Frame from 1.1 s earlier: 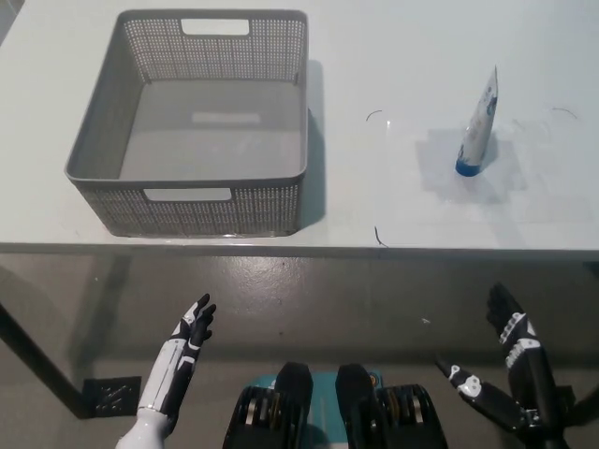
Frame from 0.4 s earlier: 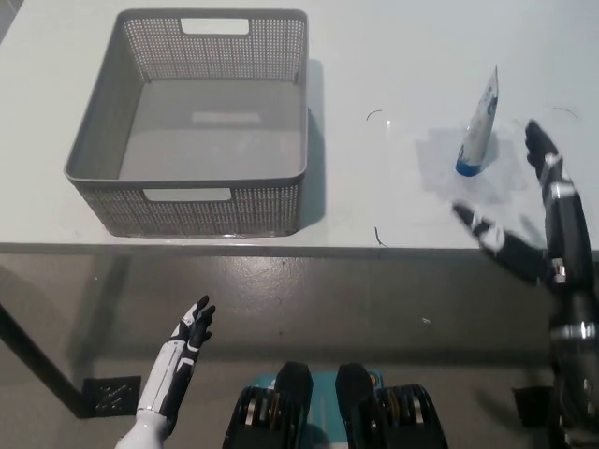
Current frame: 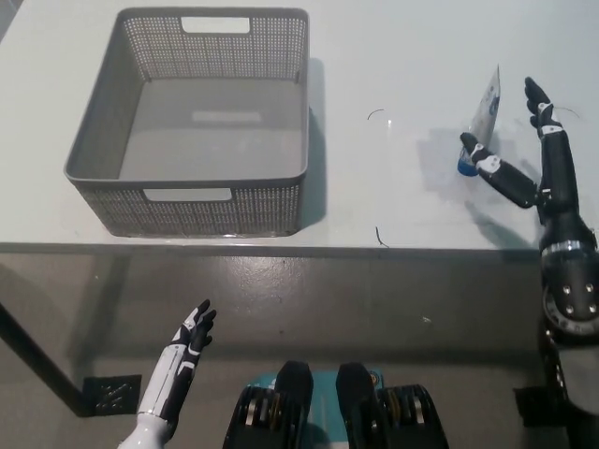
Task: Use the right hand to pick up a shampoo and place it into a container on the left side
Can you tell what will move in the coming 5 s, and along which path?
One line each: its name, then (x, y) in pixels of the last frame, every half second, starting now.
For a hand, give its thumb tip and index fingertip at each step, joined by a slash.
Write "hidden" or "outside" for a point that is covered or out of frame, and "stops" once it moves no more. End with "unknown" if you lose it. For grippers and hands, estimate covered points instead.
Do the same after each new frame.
white shampoo tube with blue cap: (479, 127) (479, 127) (479, 127) (479, 127) (482, 131) (487, 127) (470, 68) (367, 0) (239, 27) (214, 90) (237, 135)
left robot hand: (207, 301)/(214, 311) (208, 305)/(216, 316) (211, 307)/(218, 317) (214, 305)/(221, 315) (216, 301)/(224, 311) (218, 295)/(225, 306) (218, 294)/(224, 305) (223, 293)/(229, 304) (233, 293)/(240, 303) (237, 292)/(244, 302) (239, 288)/(245, 299)
right robot hand: (463, 136)/(528, 79) (469, 126)/(528, 83) (464, 124)/(519, 88) (450, 109)/(501, 78) (453, 106)/(480, 81) (465, 109)/(468, 82) (465, 96)/(473, 65) outside outside (184, 69)/(182, 24) (211, 95)/(215, 65)

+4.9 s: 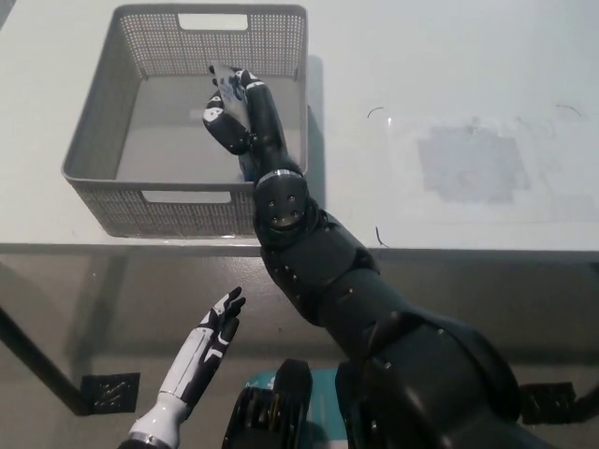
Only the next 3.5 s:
white shampoo tube with blue cap: (239, 129) (231, 160) (242, 166) (241, 168) (245, 166) (236, 167) (245, 165) (245, 165)
right robot hand: (214, 98)/(211, 68) (196, 81)/(230, 51) (178, 0)/(246, 0) outside (446, 63)/(519, 0) (453, 309)/(503, 230) (436, 343)/(475, 277) (432, 349)/(470, 285)

